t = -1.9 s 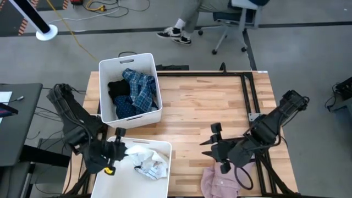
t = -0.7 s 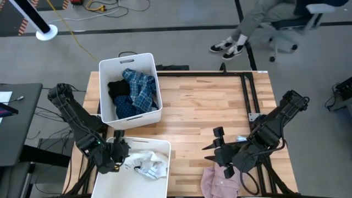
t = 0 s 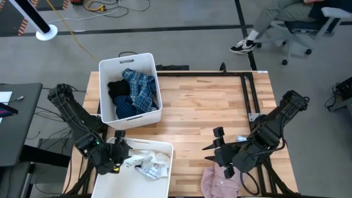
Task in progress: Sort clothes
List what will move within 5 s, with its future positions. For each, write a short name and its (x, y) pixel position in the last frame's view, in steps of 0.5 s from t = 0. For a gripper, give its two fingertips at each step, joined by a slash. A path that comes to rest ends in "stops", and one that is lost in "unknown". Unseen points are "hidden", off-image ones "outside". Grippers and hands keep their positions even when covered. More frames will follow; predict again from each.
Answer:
pink shirt: (225, 177) (225, 177) (225, 177) (225, 177) (225, 177) (225, 177) (225, 177) (225, 177) (225, 177) (223, 176) (217, 168)
blue and white striped sock: (244, 142) (244, 142) (244, 142) (244, 142) (244, 142) (244, 142) (244, 142) (244, 142) (243, 142) (241, 141) (232, 134)
robot's left gripper: (132, 149)/(131, 156) (134, 143)/(133, 151) (133, 142)/(132, 149) (135, 145)/(134, 152) (138, 165)/(135, 174) (148, 179)/(144, 187) (163, 179)/(159, 185) (167, 179)/(163, 185) (171, 175)/(166, 180) stops
robot's right gripper: (205, 158)/(203, 149) (205, 157)/(203, 149) (204, 156)/(202, 148) (204, 157)/(202, 149) (207, 161)/(205, 153) (221, 162)/(220, 152) (228, 167)/(229, 155) (229, 170)/(235, 161) (225, 171)/(230, 164) (221, 167)/(225, 162) (216, 156)/(216, 156)

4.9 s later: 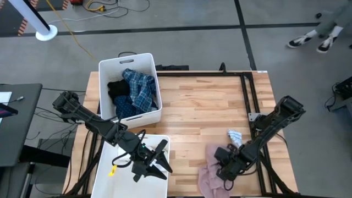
pink shirt: (219, 172) (208, 153) (208, 149) (207, 146) (205, 144) (201, 142) (205, 142) (208, 135) (204, 132) (198, 129) (191, 127)
blue and white striped sock: (235, 137) (220, 119) (218, 115) (217, 112) (216, 111) (215, 109) stops
robot's left gripper: (172, 173)/(167, 179) (175, 168)/(169, 174) (175, 166)/(170, 172) (175, 166)/(169, 172) (174, 166)/(169, 172) (174, 166)/(169, 172) (175, 161)/(171, 168) (177, 155)/(173, 161) (183, 138)/(177, 151) (184, 136)/(178, 150) (194, 130)/(190, 140)
robot's right gripper: (218, 159)/(218, 159) (208, 141)/(208, 141) (204, 139)/(206, 133) (204, 152)/(208, 140) (200, 150)/(204, 140) (200, 145)/(200, 144) (204, 146)/(204, 145) (206, 140)/(206, 139) (204, 139)/(204, 138) (199, 136)/(199, 135) (194, 138)/(193, 137)

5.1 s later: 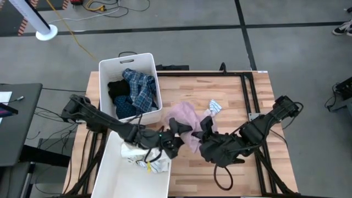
pink shirt: (191, 127) (190, 125) (186, 121) (179, 118) (168, 111) (148, 92) (136, 83) (134, 85) (137, 88) (140, 91) (139, 93)
robot's left gripper: (194, 128)/(192, 137) (194, 131)/(193, 133) (190, 129)/(190, 130) (183, 125)/(183, 126) (167, 113)/(168, 115) (138, 86)/(140, 90) (119, 74)/(121, 77) (122, 78)/(123, 81) (122, 80)/(124, 84) (133, 85)/(133, 89) (132, 90)/(132, 92)
robot's right gripper: (193, 138)/(193, 137) (194, 139)/(193, 138) (194, 141)/(193, 135) (197, 148)/(196, 133) (205, 155)/(204, 139) (212, 157)/(211, 142) (211, 159)/(210, 145) stops

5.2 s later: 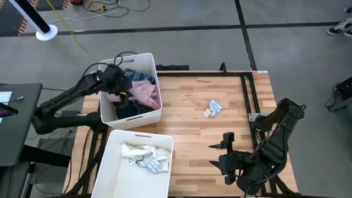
pink shirt: (137, 94) (137, 94) (137, 94) (136, 96) (135, 99) (134, 102) stops
robot's left gripper: (133, 92)/(134, 94) (134, 92)/(135, 95) (135, 92)/(136, 96) (133, 89)/(135, 98) (130, 79)/(132, 90) (114, 84)/(113, 97) (113, 86)/(112, 99) (94, 83)/(96, 96) (92, 100)/(90, 113) (104, 108)/(101, 122) (106, 110)/(103, 123)
robot's right gripper: (210, 162)/(209, 147) (210, 161)/(210, 146) (210, 161)/(210, 146) (210, 161)/(210, 146) (210, 161)/(210, 146) (208, 157)/(208, 143) (204, 147)/(205, 133) (203, 139)/(204, 125) (199, 120)/(201, 108) (195, 107)/(196, 95) (195, 101)/(195, 91)

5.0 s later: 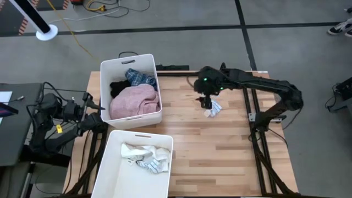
blue and white striped sock: (213, 108) (213, 108) (212, 108) (208, 109) (205, 108) (197, 102) (186, 97) (173, 100) (161, 108) (159, 110) (160, 111)
robot's left gripper: (106, 110)/(103, 123) (106, 109)/(103, 122) (109, 107)/(107, 120) (109, 107)/(106, 119) (105, 105)/(102, 119) (114, 110)/(108, 123) (120, 102)/(115, 115) (132, 97)/(127, 110) (149, 99)/(146, 112) (159, 103)/(157, 116) (159, 108)/(159, 115)
robot's right gripper: (195, 101)/(195, 91) (210, 112)/(212, 103) (213, 113)/(217, 105) (209, 113)/(212, 107) (205, 110)/(206, 110) (199, 104)/(199, 104) (188, 100)/(188, 100) (174, 104)/(174, 104) (162, 113)/(162, 113) stops

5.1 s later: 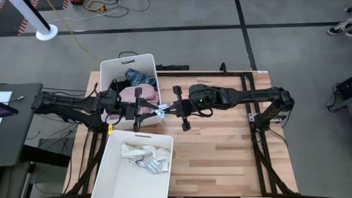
blue and white striped sock: (160, 111) (160, 113) (155, 123) (142, 146) (137, 163) (140, 166) (138, 166) (136, 169) stops
robot's left gripper: (159, 108)/(159, 114) (159, 114)/(159, 114) (153, 118)/(153, 118) (136, 143)/(136, 144) (137, 161)/(137, 162) (140, 165)/(139, 165) (142, 161)/(139, 165) (144, 155)/(140, 163) (131, 127)/(128, 136) (116, 109)/(114, 118) (113, 108)/(111, 115)
robot's right gripper: (163, 114)/(163, 114) (163, 115)/(163, 115) (166, 120)/(164, 112) (173, 122)/(171, 110) (178, 129)/(176, 117) (179, 130)/(176, 118) (179, 131)/(176, 120) (180, 134)/(176, 122) (188, 129)/(184, 117) (216, 120)/(212, 106) (226, 120)/(223, 108)

